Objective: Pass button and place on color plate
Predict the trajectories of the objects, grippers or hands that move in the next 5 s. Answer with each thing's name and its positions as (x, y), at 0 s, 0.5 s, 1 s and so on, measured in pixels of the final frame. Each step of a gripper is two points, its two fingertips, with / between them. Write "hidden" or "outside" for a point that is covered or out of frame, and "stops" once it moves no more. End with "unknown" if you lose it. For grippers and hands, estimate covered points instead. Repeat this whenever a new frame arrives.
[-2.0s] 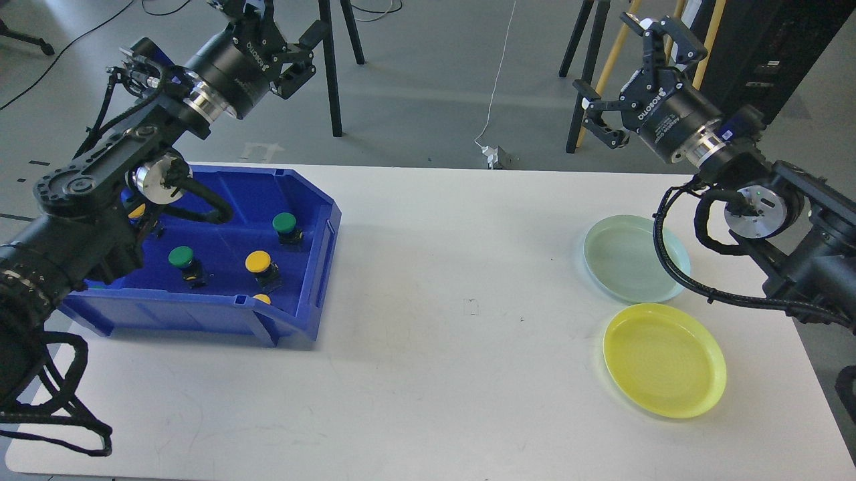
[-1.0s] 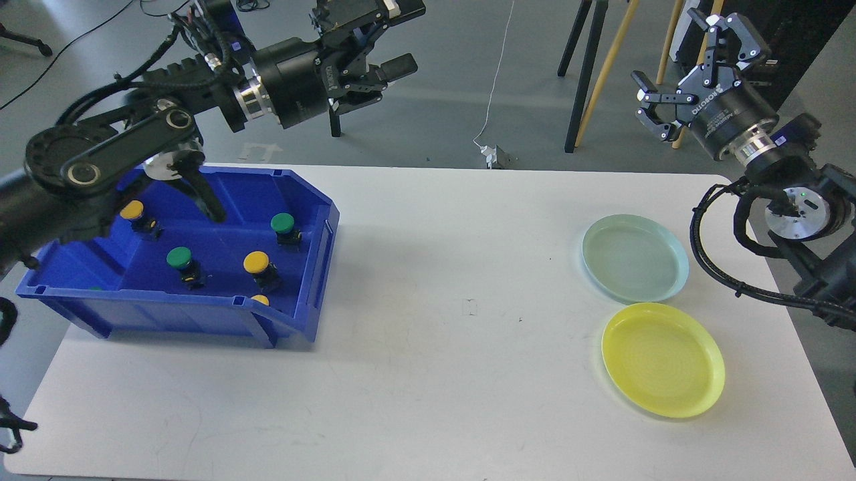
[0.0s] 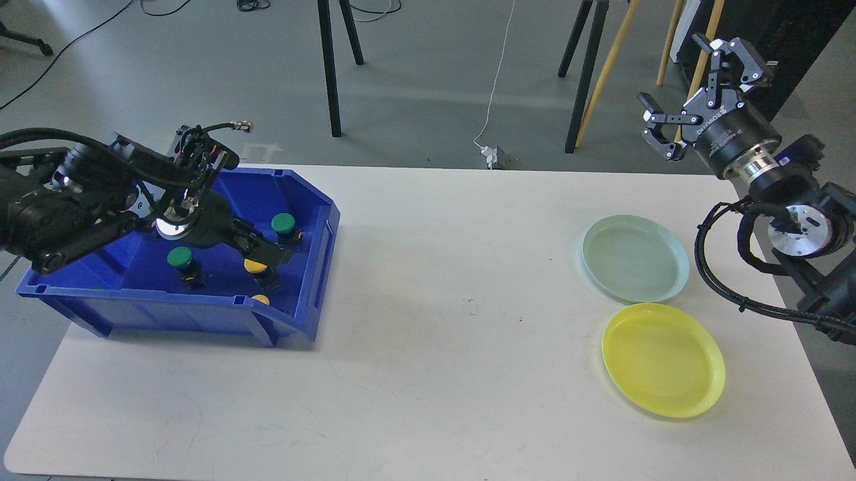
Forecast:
yellow push button: (262, 269) (262, 269) (262, 269) (266, 253) (280, 165) (404, 96) (571, 147) (591, 145) (586, 138) (579, 131) (578, 126)
robot's left gripper: (283, 252)/(245, 228) (280, 266)/(243, 244) (269, 273)/(240, 259) (255, 268)/(254, 268) (233, 230)/(232, 229) (363, 92)/(363, 93) (574, 161)/(574, 161) (573, 151)/(572, 152) (570, 143)/(569, 145) (563, 137)/(563, 138) (562, 126)/(558, 147)
robot's right gripper: (697, 39)/(645, 92) (693, 44)/(642, 97) (693, 51)/(643, 104) (692, 59)/(643, 111) (693, 61)/(643, 113) (730, 49)/(675, 101) (648, 105)/(614, 163) (649, 83)/(596, 145) (628, 104)/(588, 157) (617, 108)/(589, 144) (590, 128)/(588, 131)

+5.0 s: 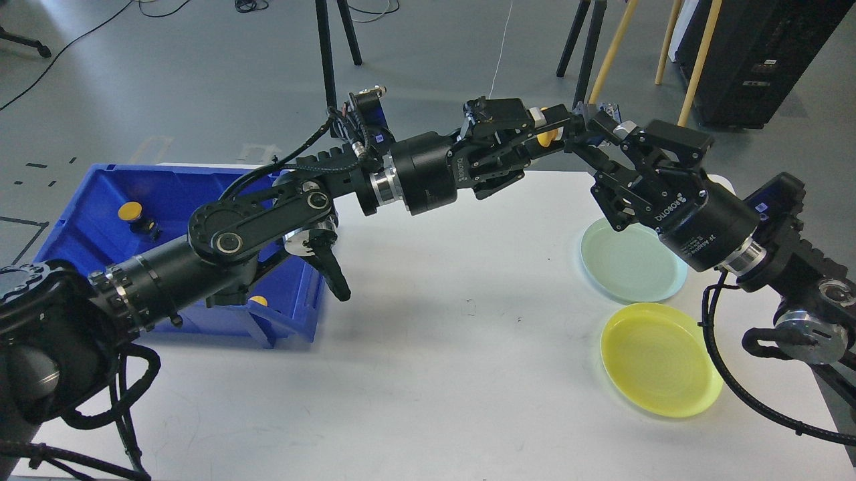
yellow push button: (578, 126) (583, 116) (658, 180) (662, 326) (634, 354) (641, 366) stops
green push button: hidden hidden hidden (186, 267) (186, 267) (186, 267) (186, 267) (186, 267) (186, 267) (189, 269) (198, 254)
robot's left gripper: (562, 126)/(557, 147) (554, 115)/(545, 157) (547, 103)/(540, 150) (466, 95)/(443, 129) (271, 137)/(230, 125) (194, 202)/(151, 175) (196, 248)/(155, 225) (196, 260)/(156, 240) (194, 265)/(158, 247) (194, 262)/(175, 253) (184, 261)/(178, 258)
robot's right gripper: (590, 128)/(588, 130) (595, 122)/(595, 123) (669, 188)/(669, 188) (673, 336)/(665, 343) (672, 324)/(622, 361) (793, 216)/(715, 244) (800, 219)/(722, 246) (798, 224)/(721, 251) stops

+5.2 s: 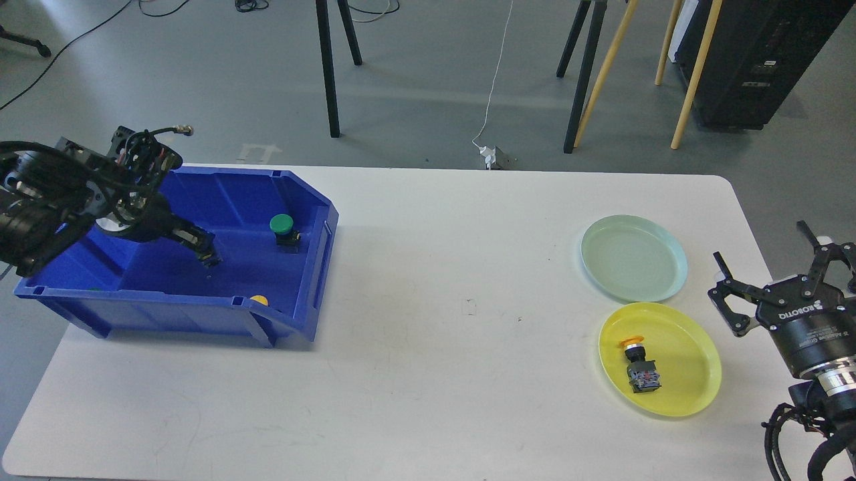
green push button: (201, 249) (319, 201) (456, 168) (566, 142) (565, 141) (563, 141) (563, 143) (594, 148) (672, 201) (649, 244) (643, 255)
robot's left gripper: (195, 241)/(188, 238) (325, 95)/(319, 94) (551, 116)/(545, 119) (547, 127)/(541, 129) (547, 124)/(540, 127) (547, 123)/(540, 126) (553, 118)/(533, 127) (550, 107)/(523, 124) (545, 101)/(518, 121) (542, 95)/(516, 117) (529, 81)/(505, 109)
robot's right gripper: (800, 227)/(723, 254) (808, 201)/(729, 232) (701, 145)/(652, 204) (646, 124)/(609, 187) (593, 112)/(564, 173) (558, 140)/(556, 145) (561, 140)/(561, 140) (578, 131)/(577, 131) (694, 199)/(694, 199) (655, 222)/(669, 244) (665, 202)/(686, 240)

